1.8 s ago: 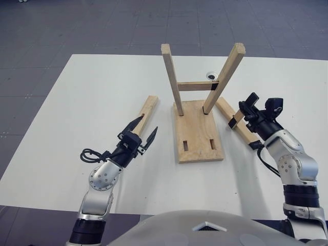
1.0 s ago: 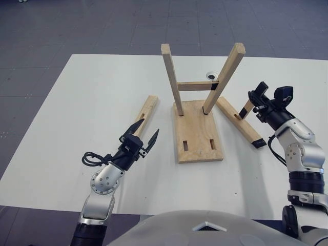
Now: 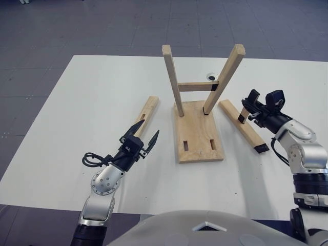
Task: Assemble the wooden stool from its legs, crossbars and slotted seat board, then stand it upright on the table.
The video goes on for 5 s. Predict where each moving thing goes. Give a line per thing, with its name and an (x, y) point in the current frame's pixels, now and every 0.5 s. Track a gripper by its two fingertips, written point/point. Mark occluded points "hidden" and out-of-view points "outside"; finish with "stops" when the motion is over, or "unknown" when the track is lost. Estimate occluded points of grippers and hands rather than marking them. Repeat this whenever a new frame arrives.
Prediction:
short wooden crossbar with taped ends: (249, 107) (258, 108) (263, 110) (262, 108) (261, 108) (260, 108) (260, 108) (255, 109) (240, 112) (224, 120) (224, 120)
slotted wooden leg: (243, 126) (249, 125) (252, 125) (253, 125) (252, 125) (252, 125) (252, 125) (252, 124) (251, 123) (245, 124) (245, 124)
right gripper: (242, 100)/(248, 98) (254, 101)/(260, 99) (260, 102)/(266, 101) (259, 100)/(265, 99) (252, 99)/(269, 99) (270, 52)/(294, 55) (282, 21)/(307, 22) (288, 11)/(311, 13) (265, 40)/(285, 46) (257, 110)/(276, 109) (240, 134)/(255, 132)

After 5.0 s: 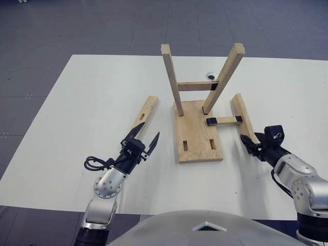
short wooden crossbar with taped ends: (224, 120) (228, 117) (242, 97) (258, 74) (274, 51) (269, 39) (257, 29) (257, 34) (238, 30) (218, 26) (222, 29)
slotted wooden leg: (245, 124) (248, 121) (237, 103) (223, 82) (209, 61) (193, 54) (173, 51) (176, 55) (170, 47) (163, 38) (169, 37)
left gripper: (145, 122)/(159, 132) (145, 121)/(159, 131) (152, 112)/(159, 122) (161, 100)/(158, 110) (169, 88)/(157, 99) (196, 80)/(183, 93) (213, 68)/(197, 81) (214, 76)/(202, 89) (193, 67)/(193, 75) (172, 58)/(184, 61) (171, 57)/(188, 59)
right gripper: (240, 134)/(255, 132) (245, 132)/(258, 133) (244, 124)/(255, 126) (242, 116)/(252, 118) (239, 107)/(248, 110) (227, 106)/(237, 108) (209, 103)/(219, 105) (210, 107)/(220, 109) (208, 112)/(216, 110) (207, 117)/(212, 112) (206, 119)/(210, 110)

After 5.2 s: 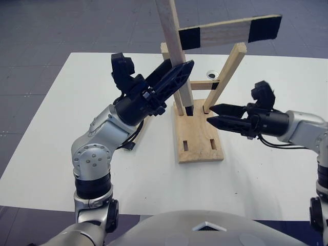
short wooden crossbar with taped ends: (230, 32) (242, 45) (245, 56) (238, 60) (226, 55) (213, 49) (206, 63) (207, 110) (207, 119) (207, 127) (208, 136)
slotted wooden leg: (175, 39) (185, 48) (187, 57) (181, 65) (170, 65) (161, 61) (160, 73) (171, 109) (173, 116) (173, 123) (173, 131)
left gripper: (176, 58)/(194, 61) (184, 66)/(203, 71) (188, 75)/(205, 82) (186, 84)/(200, 94) (181, 86)/(195, 96) (178, 84)/(191, 92) (176, 94)/(188, 102) (178, 120)/(186, 133) (179, 127)/(187, 138) (179, 130)/(186, 143) (179, 134)/(185, 149)
right gripper: (207, 119)/(209, 108) (187, 112)/(193, 96) (187, 117)/(192, 104) (189, 124)/(192, 110) (196, 127)/(198, 113) (207, 128)/(207, 114) (216, 134)/(217, 121) (222, 150)/(227, 138) (220, 150)/(225, 137) (219, 153)/(225, 141) (218, 154)/(224, 142)

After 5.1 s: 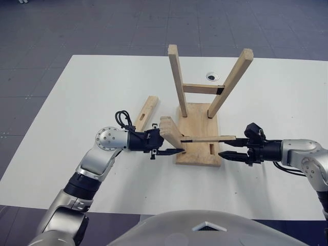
short wooden crossbar with taped ends: (208, 139) (214, 140) (211, 137) (211, 137) (209, 134) (195, 114) (188, 102) (188, 102) (187, 100) stops
slotted wooden leg: (173, 134) (175, 133) (175, 133) (176, 133) (174, 130) (163, 110) (157, 97) (157, 97) (157, 96) (157, 95) (158, 94)
slotted wooden leg: (140, 122) (140, 122) (140, 122) (140, 122) (140, 122) (140, 122) (140, 122) (140, 122) (140, 122) (140, 122) (137, 114)
wooden seat board with two braced legs: (203, 115) (207, 116) (203, 113) (204, 113) (202, 111) (191, 96) (185, 86) stops
left gripper: (179, 135)/(185, 150) (181, 135)/(187, 150) (182, 132)/(188, 151) (150, 97)/(162, 122) (141, 33)/(168, 44) (134, 0)/(167, 0) (142, 5)/(173, 4) outside (156, 33)/(182, 39) (136, 71)/(160, 75) (108, 113)/(128, 116)
right gripper: (218, 154)/(224, 142) (218, 153)/(224, 141) (218, 154)/(224, 142) (217, 162)/(223, 148) (215, 163)/(222, 148) (204, 145)/(212, 133) (202, 136)/(212, 126) (207, 137)/(217, 127) (209, 139)/(220, 129) (216, 127)/(229, 120) (224, 106)/(240, 103)

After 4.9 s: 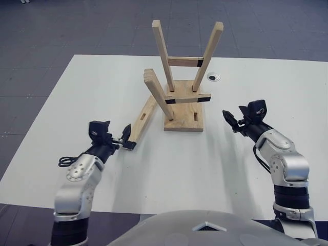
slotted wooden leg: (140, 122) (124, 81) (107, 39) (104, 7) (160, 9) (215, 11) (218, 12) (220, 15) (221, 18) (237, 35) (244, 71)
left gripper: (110, 121)/(130, 124) (100, 83)/(121, 84) (90, 44)/(113, 45) (92, 17)/(114, 16) (140, 30)/(159, 30) (188, 44)/(203, 44) (191, 45)/(207, 45) (191, 48)/(207, 50) (188, 52)/(204, 57) (150, 51)/(160, 65) (152, 117)/(166, 128)
right gripper: (223, 110)/(239, 106) (230, 91)/(245, 90) (238, 71)/(251, 74) (244, 52)/(252, 58) (242, 31)/(231, 46) (240, 10)/(211, 35) (230, 3)/(205, 18) (221, 0)/(201, 11) (213, 0)/(200, 12) (223, 33)/(218, 38) (219, 94)/(230, 88)

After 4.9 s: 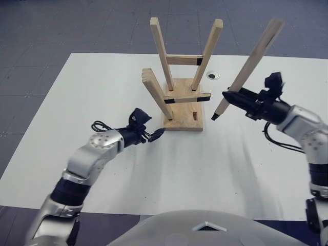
short wooden crossbar with taped ends: (188, 98) (185, 95) (177, 93) (169, 92) (169, 92) (169, 92) (169, 92) (170, 92) (171, 92) (173, 94) (178, 101)
slotted wooden leg: (157, 93) (155, 89) (148, 85) (140, 81) (140, 81) (140, 81) (140, 81) (141, 81) (142, 81) (144, 85) (148, 94)
slotted wooden leg: (249, 68) (224, 84) (224, 84) (223, 85) (220, 81) (218, 76) (212, 76) (209, 83) (206, 89) (206, 95) (210, 98)
left gripper: (152, 117)/(165, 129) (155, 116)/(168, 127) (143, 110)/(157, 121) (132, 104)/(147, 115) (131, 105)/(146, 115) (130, 106)/(145, 115) (123, 103)/(137, 112) (129, 100)/(143, 109) (137, 97)/(150, 106) (143, 97)/(154, 106) (144, 100)/(155, 110)
right gripper: (222, 93)/(233, 87) (206, 100)/(217, 94) (202, 102)/(211, 94) (197, 104)/(204, 94) (197, 98)/(206, 89) (196, 91)/(208, 85) (192, 91)/(205, 85) (189, 97)/(201, 90) (186, 104)/(198, 96) (186, 111)/(197, 100) (191, 117)/(199, 104)

